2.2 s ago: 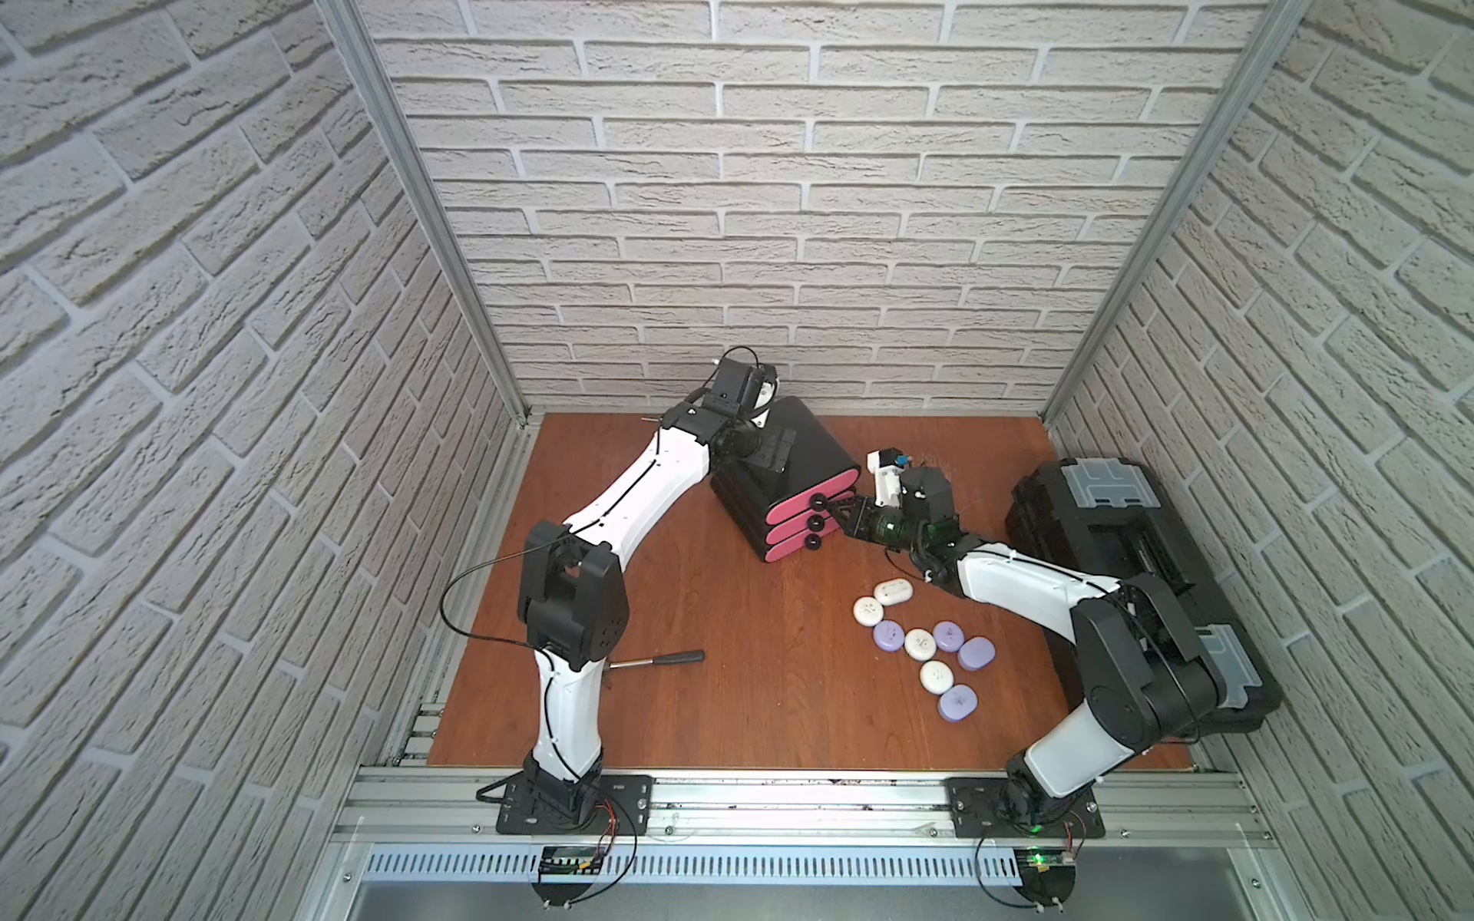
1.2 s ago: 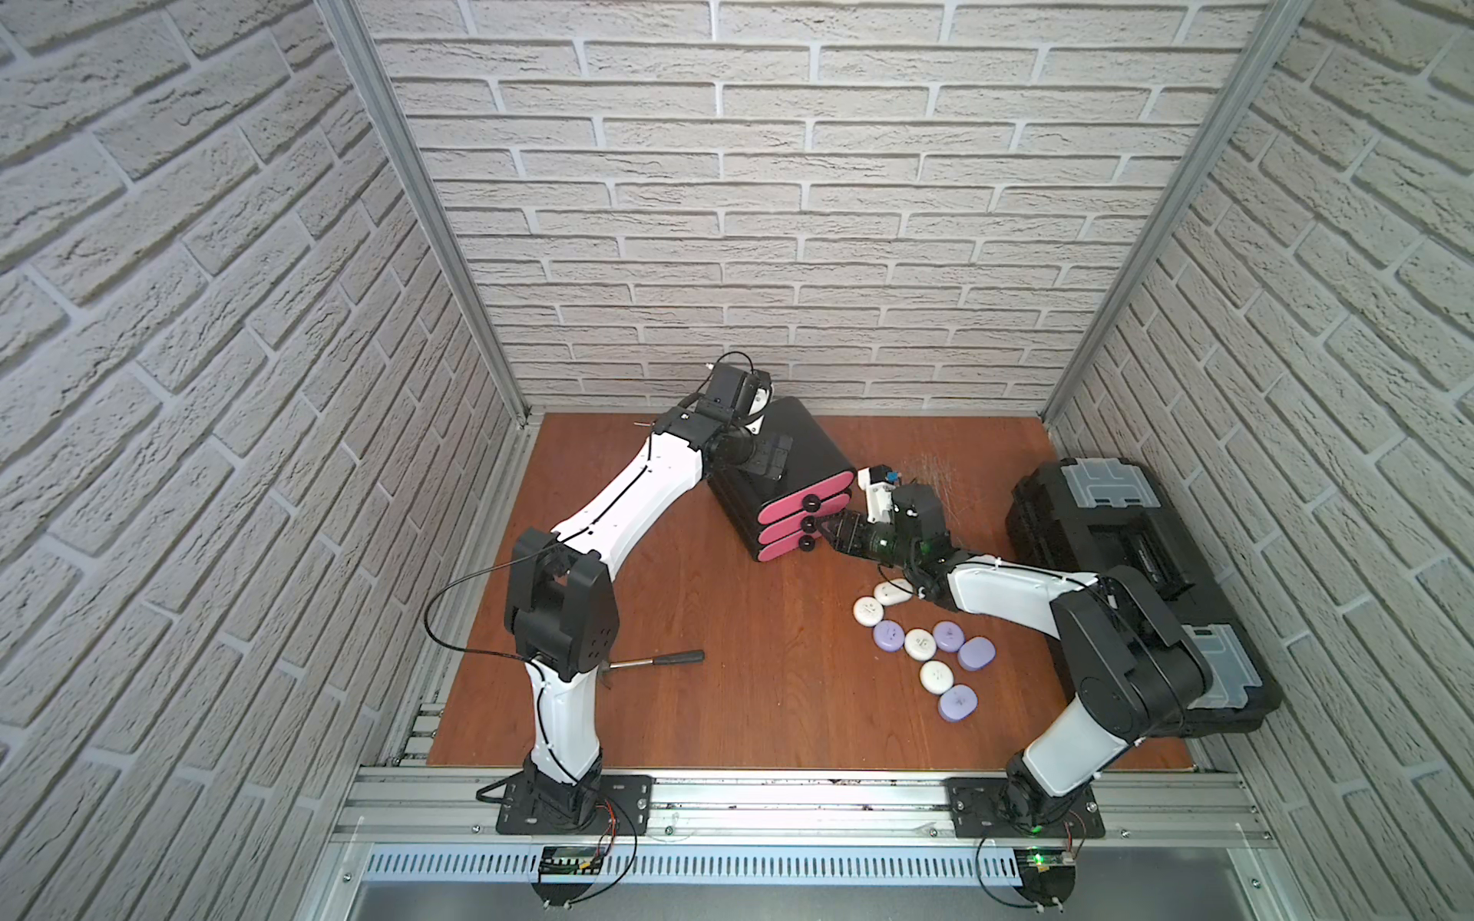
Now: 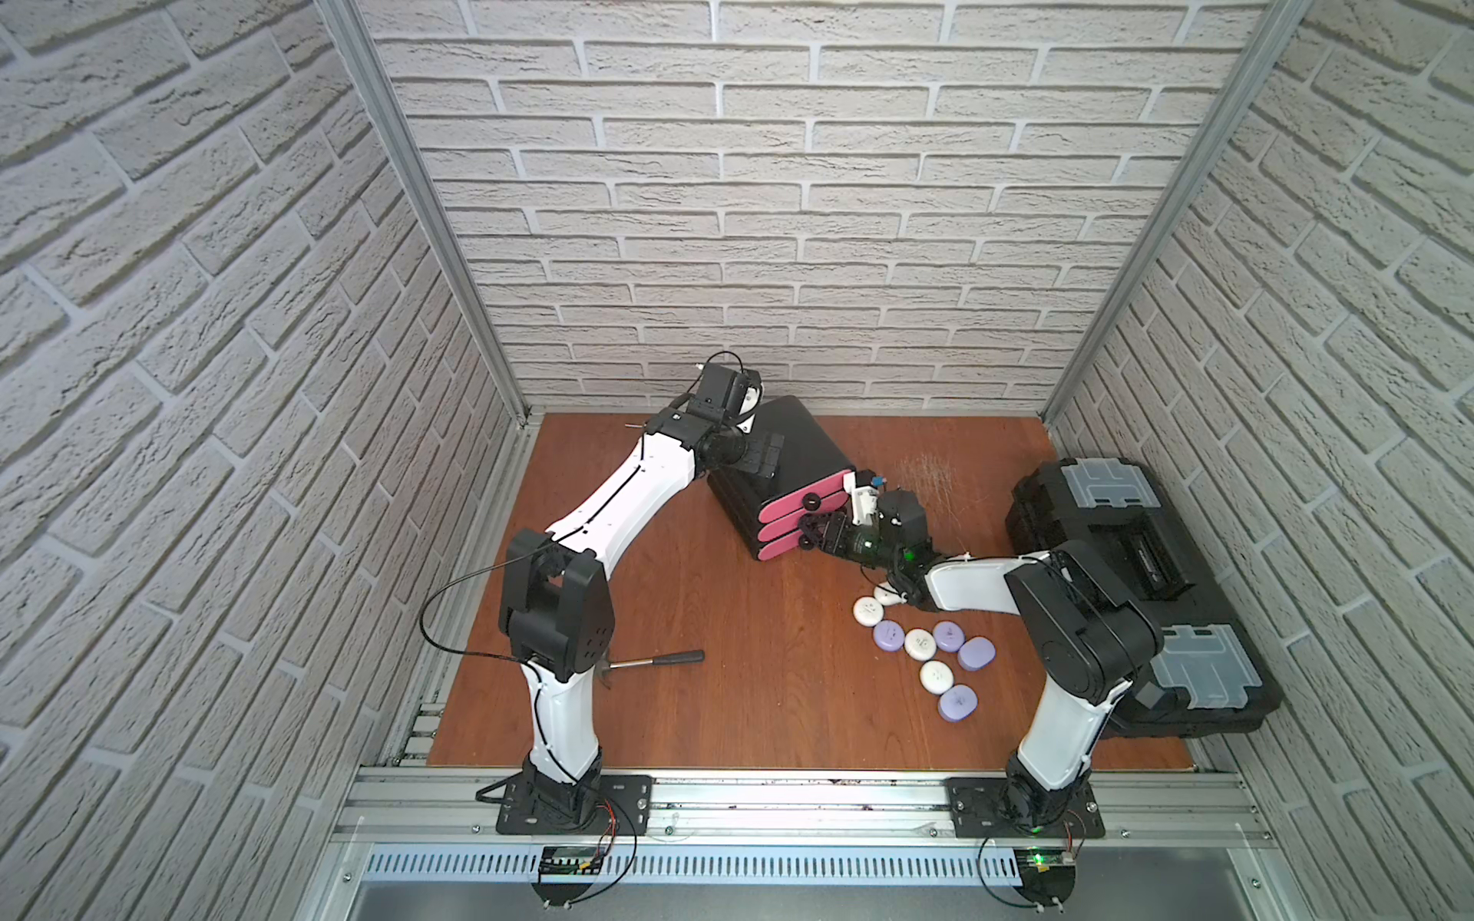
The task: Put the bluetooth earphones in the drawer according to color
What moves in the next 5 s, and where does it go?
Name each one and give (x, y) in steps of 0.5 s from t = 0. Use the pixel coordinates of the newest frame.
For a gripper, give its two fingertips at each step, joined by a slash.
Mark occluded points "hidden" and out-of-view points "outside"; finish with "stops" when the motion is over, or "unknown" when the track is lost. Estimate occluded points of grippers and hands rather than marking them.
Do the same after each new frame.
pink drawer with black knob: (783, 481) (794, 498) (807, 523) (813, 534) (823, 551) stops
robot's left gripper: (735, 448)/(786, 453) (730, 450)/(781, 456) (728, 454)/(779, 458) (723, 469)/(775, 471) (724, 515)/(779, 520) (699, 575)/(755, 580) (680, 591)/(734, 596) stops
robot's right gripper: (799, 522)/(808, 526) (815, 548)/(825, 550) (837, 574)/(848, 575) (840, 578)/(851, 579) (845, 578)/(865, 579) (869, 600)/(896, 600) (917, 633)/(955, 643) (937, 619)/(977, 635) (931, 629)/(968, 644) (935, 634)/(963, 645) (913, 592)/(941, 603)

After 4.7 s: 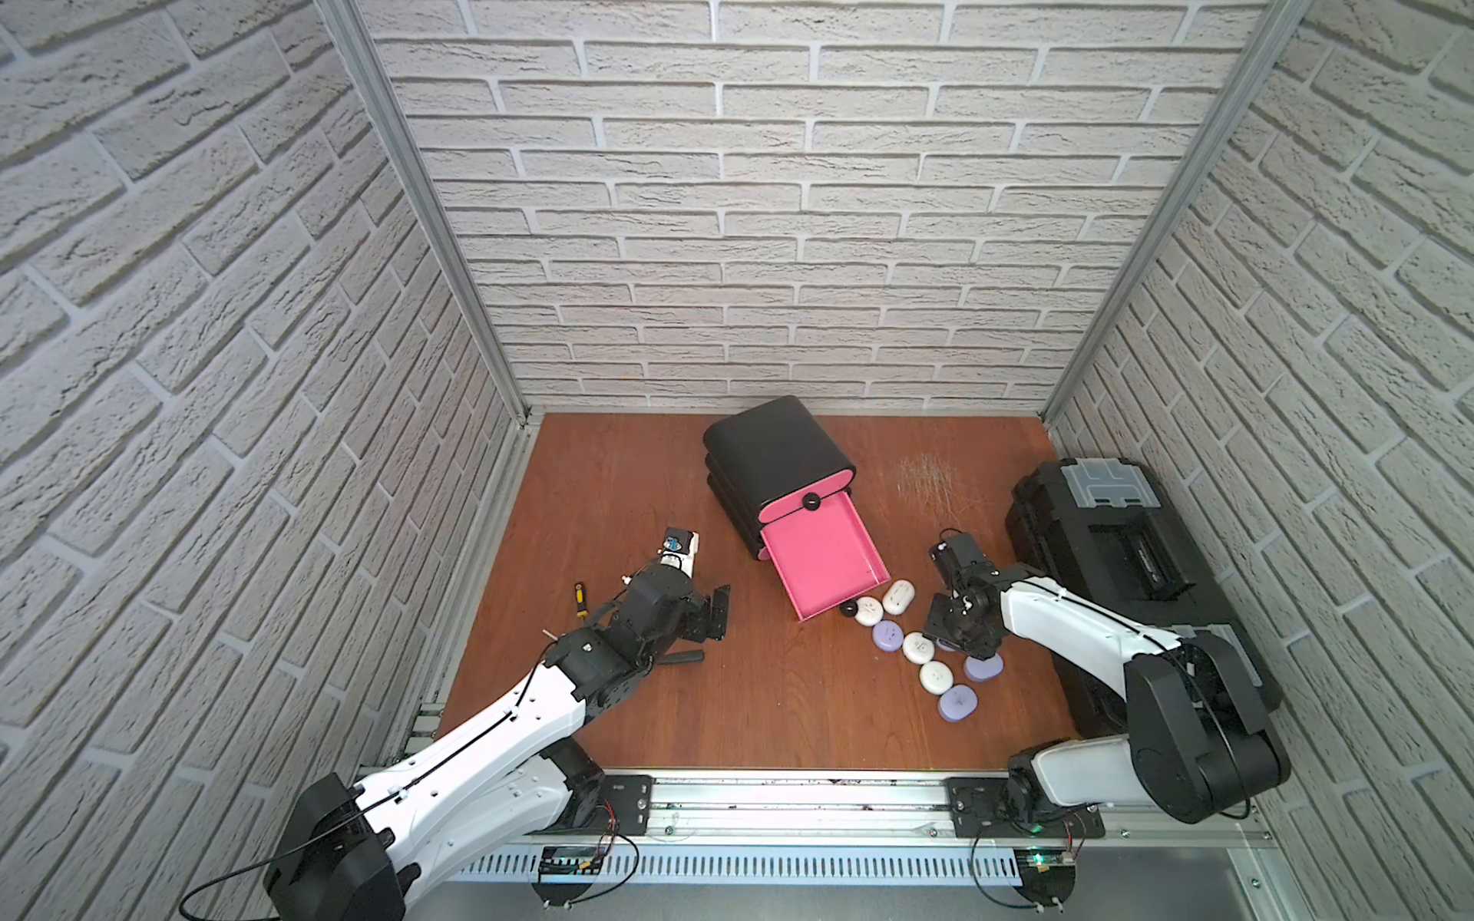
robot's right gripper: (933, 632)/(962, 644) (888, 567)/(916, 577) (834, 565)/(861, 569) (824, 560)/(864, 563) (859, 599)/(898, 597) (862, 627)/(898, 623) (864, 634)/(896, 631) (866, 635)/(898, 631) (861, 649)/(891, 643) stops

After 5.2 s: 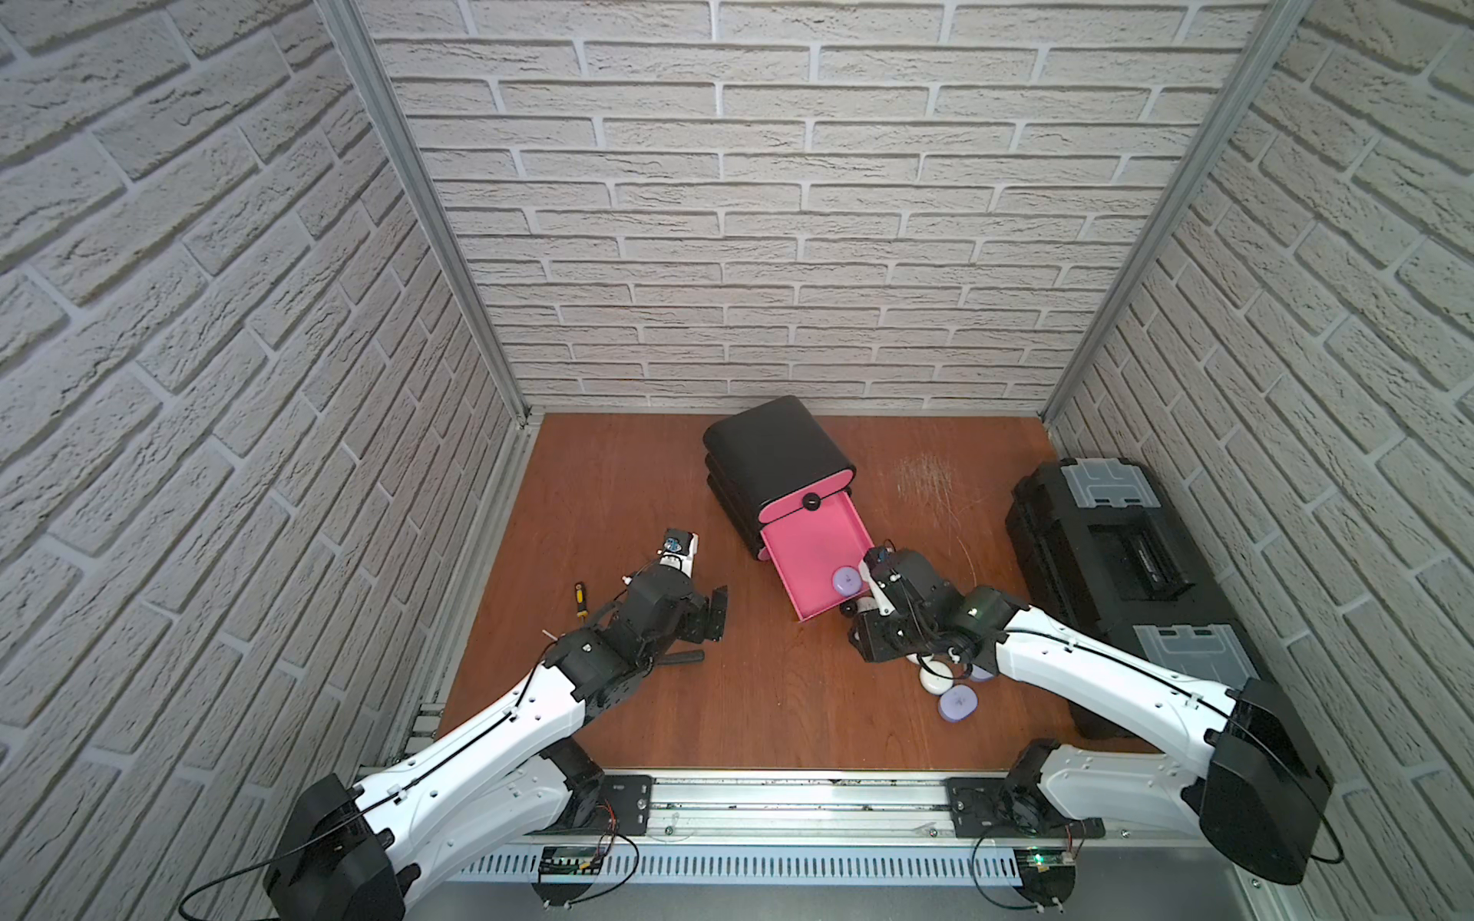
robot's left gripper: (671, 582)/(727, 589) (671, 582)/(727, 589) (670, 581)/(726, 588) (673, 582)/(729, 590) (737, 584)/(791, 604) (844, 617)/(896, 652) (925, 656)/(957, 680) (950, 677)/(984, 704) (956, 677)/(987, 703) (949, 696)/(980, 725) (950, 698)/(971, 719)
robot's right gripper: (850, 637)/(877, 631) (809, 596)/(835, 590) (797, 595)/(823, 588) (799, 584)/(839, 574) (864, 587)/(917, 579) (947, 584)/(1015, 590) (992, 584)/(1064, 597) stops

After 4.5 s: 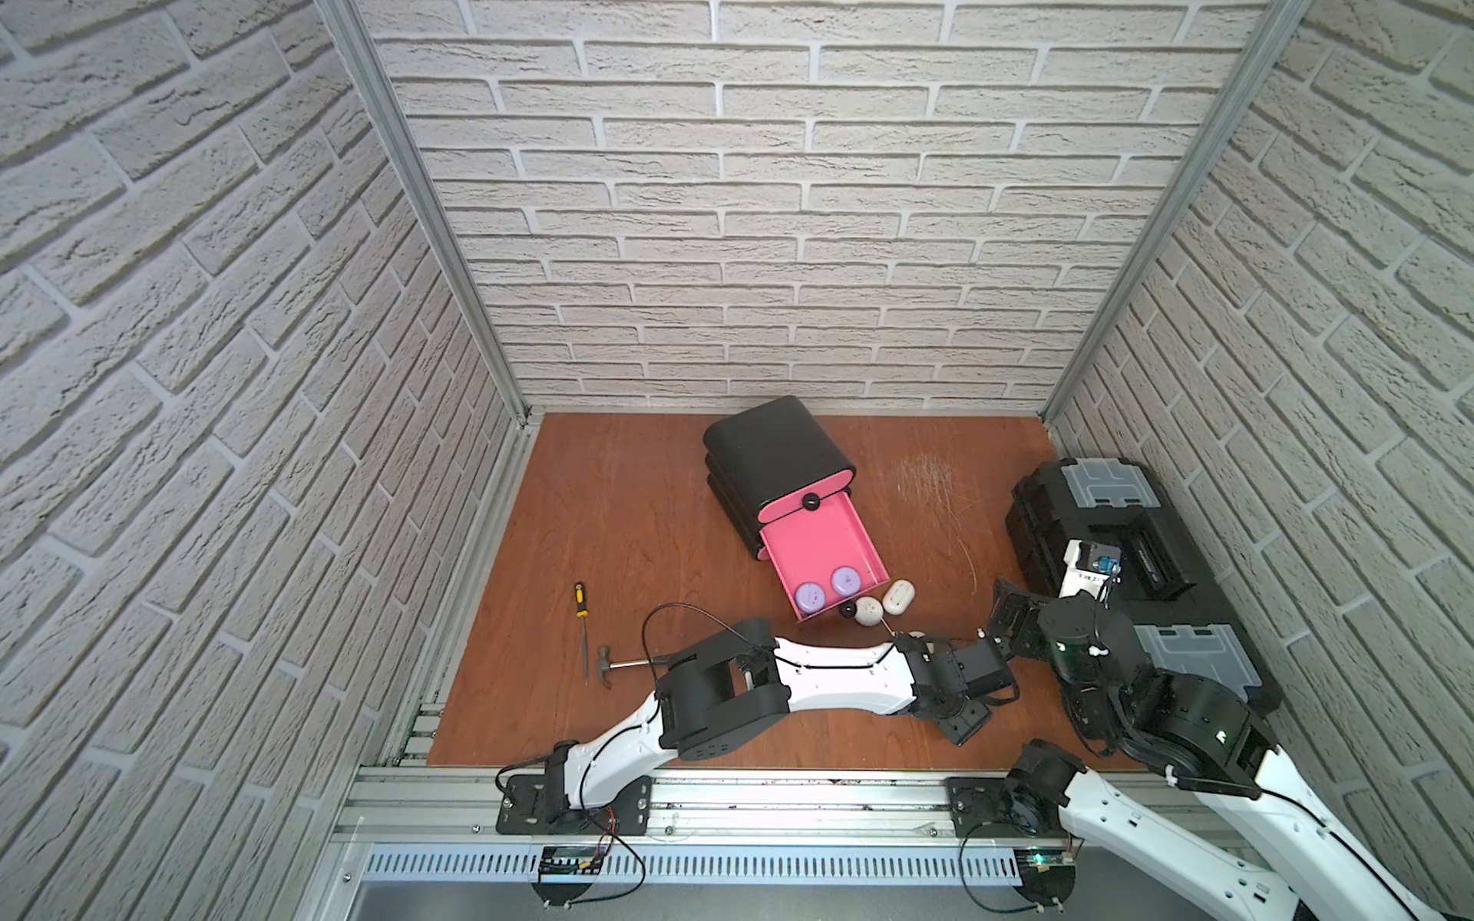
robot's left gripper: (948, 696)/(980, 725) (950, 698)/(971, 718) (930, 690)/(951, 710) (887, 633)/(910, 649) (812, 571)/(835, 580) (811, 567)/(833, 576) (806, 562)/(832, 572) (796, 553)/(827, 565) (772, 547)/(811, 561) (718, 573)/(773, 592) (707, 568)/(764, 587)
robot's right gripper: (998, 581)/(1069, 597) (996, 583)/(1068, 598) (1002, 583)/(1074, 600) (1006, 584)/(1078, 602) (967, 604)/(1035, 616) (952, 609)/(1018, 621) (946, 612)/(1010, 624) (939, 612)/(1002, 626) (952, 617)/(1013, 638) (962, 635)/(1013, 665) (962, 649)/(999, 677)

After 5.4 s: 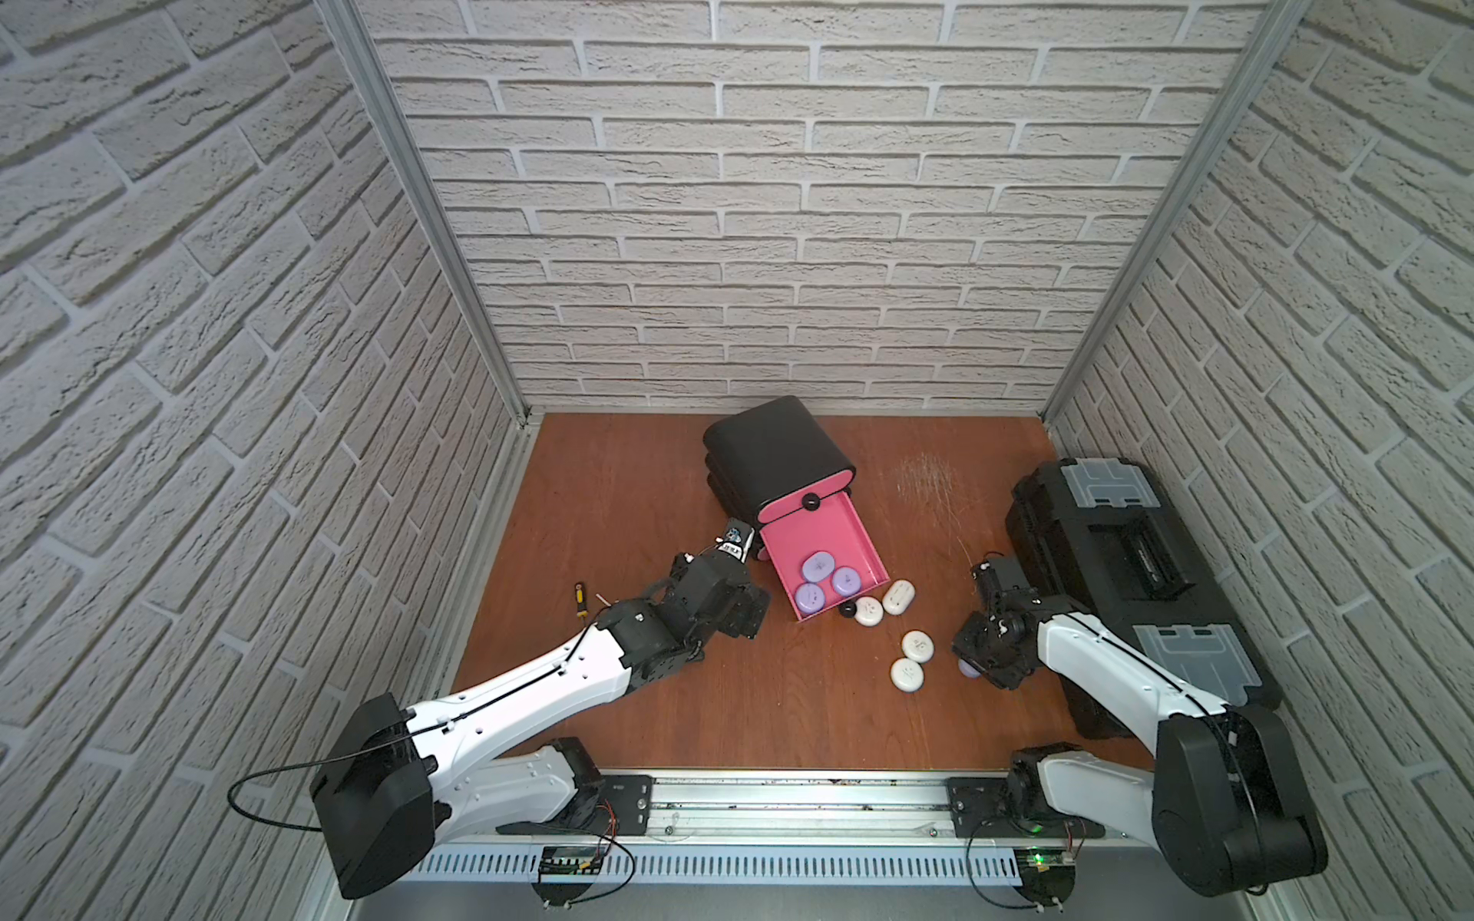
oval purple earphone case: (977, 661) (954, 622) (911, 573) (863, 548) (853, 548) (854, 552) (854, 553) (854, 553) (854, 553) (853, 551) (846, 539)
robot's left gripper: (707, 569)/(763, 587) (703, 568)/(760, 586) (699, 564)/(756, 581) (697, 563)/(754, 580) (695, 562)/(753, 578) (691, 558)/(748, 573) (702, 502)/(761, 508) (720, 441)/(777, 447) stops
robot's right gripper: (961, 653)/(982, 670) (946, 635)/(967, 651) (897, 566)/(917, 576) (842, 545)/(863, 547) (833, 544)/(861, 542) (834, 536)/(867, 533) (856, 593)/(886, 591) (850, 615)/(872, 614) (842, 602)/(858, 602) (841, 600)/(855, 601) (833, 577)/(846, 578)

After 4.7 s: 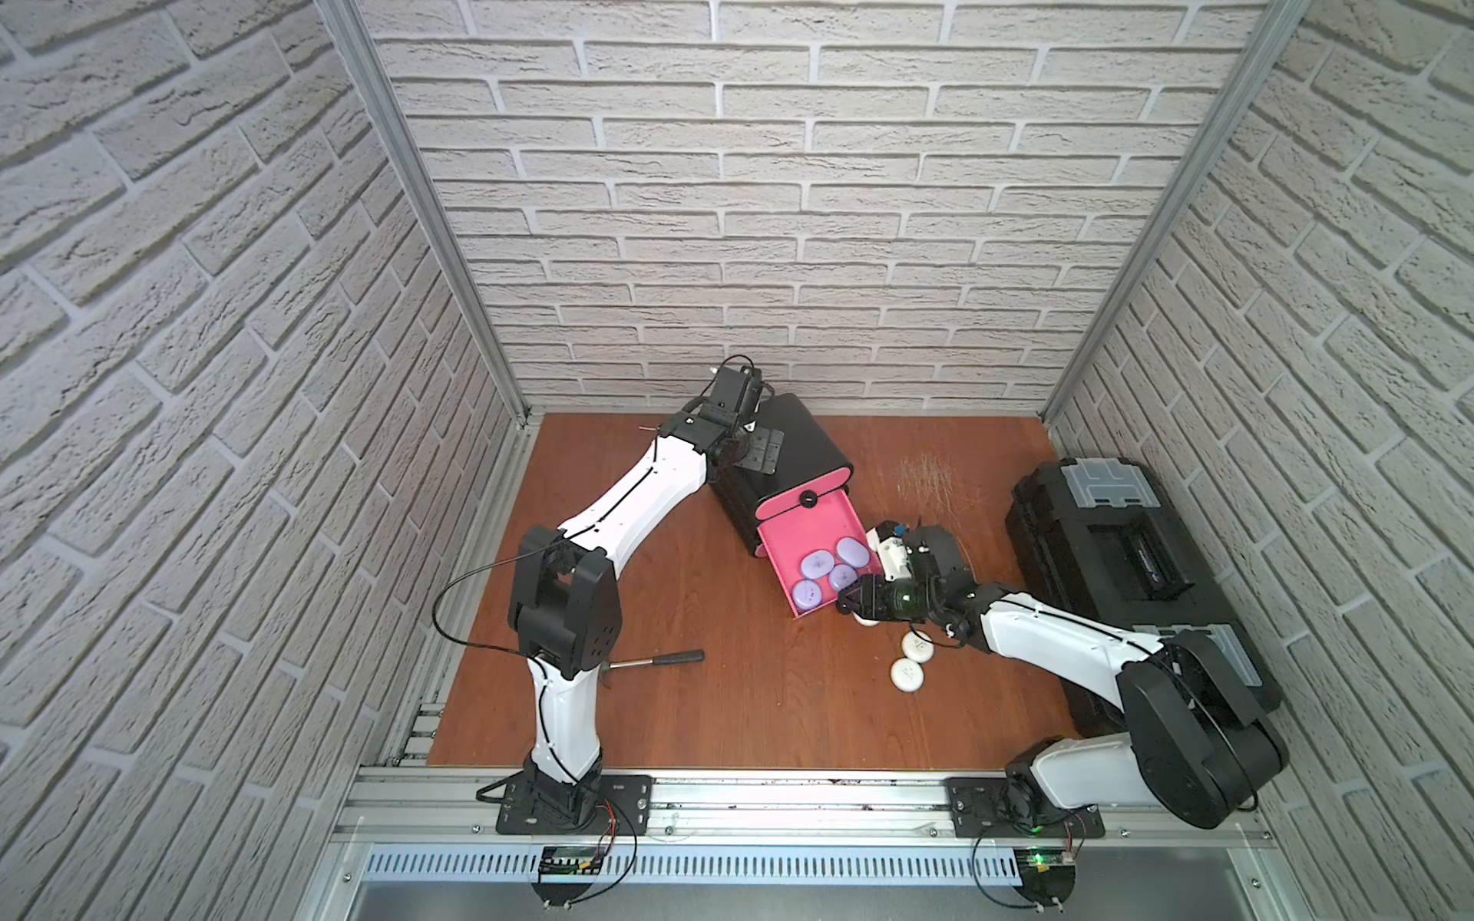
pink drawer with black knob: (820, 553) (810, 534) (801, 516) (796, 507) (791, 500) (787, 490) (784, 486) stops
round purple earphone case: (843, 578) (833, 559) (824, 540) (819, 530) (814, 523) (810, 515) (808, 513) hidden hidden hidden hidden
round purple earphone case: (806, 594) (796, 574) (787, 554) (782, 544) (778, 537) (773, 529) (771, 527) hidden hidden hidden hidden
oval purple earphone case: (815, 564) (806, 545) (796, 526) (791, 517) (787, 510) (783, 504) hidden hidden hidden hidden hidden
oval purple earphone case: (852, 550) (842, 532) (831, 514) (826, 506) (824, 501) (820, 495) (818, 493) hidden hidden hidden hidden
robot's left gripper: (727, 440)/(778, 447) (730, 441)/(779, 447) (731, 443)/(781, 448) (730, 446)/(781, 452) (730, 448)/(781, 453) (731, 448)/(782, 453) (730, 449)/(782, 453) (726, 454)/(778, 459) (688, 503)/(743, 502) (671, 549)/(724, 547) (675, 546)/(727, 544)
robot's right gripper: (838, 596)/(851, 597) (828, 569)/(840, 570) (816, 530)/(828, 532) (839, 572)/(849, 573) (815, 532)/(823, 533) (826, 532)/(833, 534) (809, 533)/(816, 536) (811, 536)/(818, 540) (806, 551)/(822, 557) (792, 543)/(804, 547) (790, 536)/(801, 541)

